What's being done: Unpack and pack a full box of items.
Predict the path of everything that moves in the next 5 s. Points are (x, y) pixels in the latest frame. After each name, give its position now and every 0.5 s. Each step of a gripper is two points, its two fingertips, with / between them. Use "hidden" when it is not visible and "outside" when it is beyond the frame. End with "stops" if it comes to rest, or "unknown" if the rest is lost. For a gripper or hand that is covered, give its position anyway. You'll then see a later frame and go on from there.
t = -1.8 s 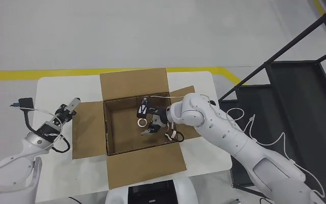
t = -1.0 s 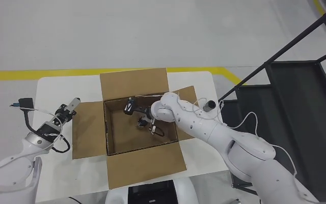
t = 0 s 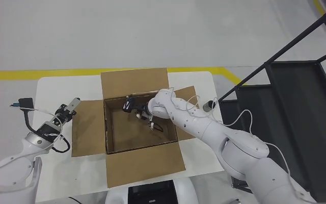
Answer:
white tape roll: (141, 116) (137, 115) (135, 115) hidden hidden hidden (134, 116) (134, 121) stops
robot's right gripper: (140, 114)/(140, 114) (140, 114)/(140, 113) (133, 128)/(140, 103) (131, 134)/(135, 109) (132, 137)/(133, 112) (132, 129)/(137, 104) (131, 130)/(135, 112) (131, 130)/(133, 112) (132, 123)/(134, 114) (135, 123)/(136, 116) (136, 119)/(137, 118)

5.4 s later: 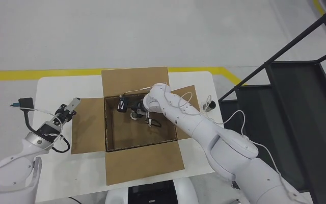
white tape roll: (134, 116) (139, 110) (156, 112) (160, 110) (186, 99) (216, 117) (219, 140) (216, 142) (214, 139) stops
robot's right gripper: (134, 113)/(135, 112) (137, 107)/(137, 106) (157, 109)/(157, 108) (157, 109)/(157, 108) (187, 93)/(187, 92) (222, 113)/(223, 112) (217, 142)/(218, 141) (217, 139)/(218, 138) (214, 138)/(215, 136) (207, 141)/(224, 122) (202, 121)/(214, 113)

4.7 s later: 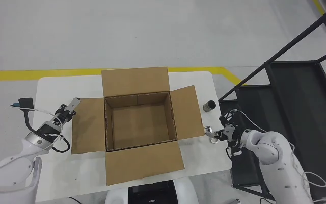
robot's left gripper: (73, 106)/(78, 100) (59, 104)/(66, 97) (51, 108)/(59, 99) (53, 108)/(61, 99) (50, 105)/(57, 98) stops
robot's right gripper: (205, 135)/(221, 118) (202, 115)/(206, 113) (201, 113)/(200, 115) (201, 113)/(200, 115) (202, 113)/(202, 116) (213, 134)/(225, 134) (205, 149)/(221, 144) (207, 141)/(222, 138) (213, 139)/(223, 137) (212, 139)/(221, 137) (216, 136)/(216, 136)

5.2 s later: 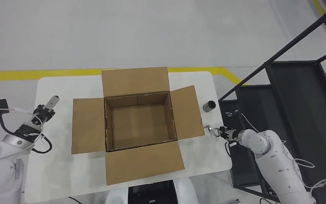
white tape roll: (216, 133) (211, 111) (180, 105) (152, 116) (145, 123) stops
robot's right gripper: (217, 131)/(218, 131) (212, 109)/(213, 109) (180, 102)/(180, 102) (152, 114)/(152, 114) (144, 124)/(150, 116) (134, 114)/(147, 101) (200, 94)/(206, 89) (217, 112)/(233, 110) (214, 134)/(232, 131) (203, 134)/(220, 129) (201, 134)/(214, 128)

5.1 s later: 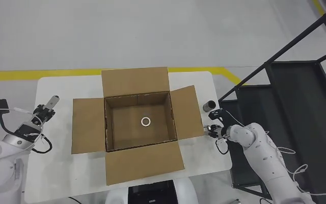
small silver padlock: (208, 129) (215, 118) (199, 114) (167, 116) (152, 119) (162, 124) stops
robot's right gripper: (202, 133)/(212, 129) (211, 124)/(212, 123) (208, 99)/(209, 99) (157, 113)/(158, 112) (152, 122)/(155, 119) (156, 106)/(169, 92) (206, 85)/(226, 82) (207, 100)/(228, 97) (201, 106)/(221, 102) (198, 108)/(217, 103) (203, 106)/(211, 104)

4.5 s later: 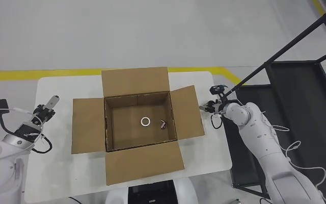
gray hollow cylinder: (209, 106) (209, 103) (208, 96) (197, 85) (157, 110) (155, 111) (151, 112) (141, 114) (132, 116) stops
robot's right gripper: (198, 108)/(217, 103) (203, 106)/(211, 104) (206, 96)/(214, 93) (192, 84)/(201, 77) (150, 116)/(156, 107) (148, 119)/(154, 110) (147, 121)/(153, 112) (136, 118)/(141, 109) (128, 123)/(132, 113) (127, 126)/(135, 108) (122, 131)/(130, 103)

